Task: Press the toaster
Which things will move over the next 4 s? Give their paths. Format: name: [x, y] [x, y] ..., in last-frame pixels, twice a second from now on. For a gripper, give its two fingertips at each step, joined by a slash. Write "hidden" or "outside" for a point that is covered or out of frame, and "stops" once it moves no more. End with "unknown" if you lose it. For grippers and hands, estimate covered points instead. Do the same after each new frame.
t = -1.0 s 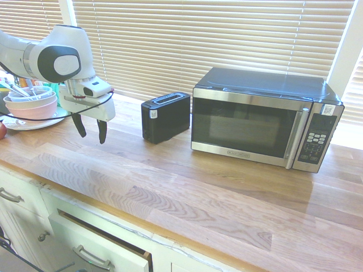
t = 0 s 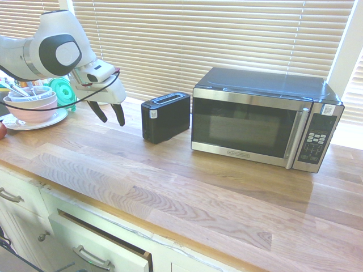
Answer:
robot gripper: [105, 121]/[123, 125] [116, 109]/[133, 111] [129, 103]/[147, 104] [134, 103]/[151, 104] [139, 103]/[150, 104] [141, 104]/[147, 104] [143, 104]/[145, 104] [145, 107]/[147, 107] [146, 110]/[148, 110]

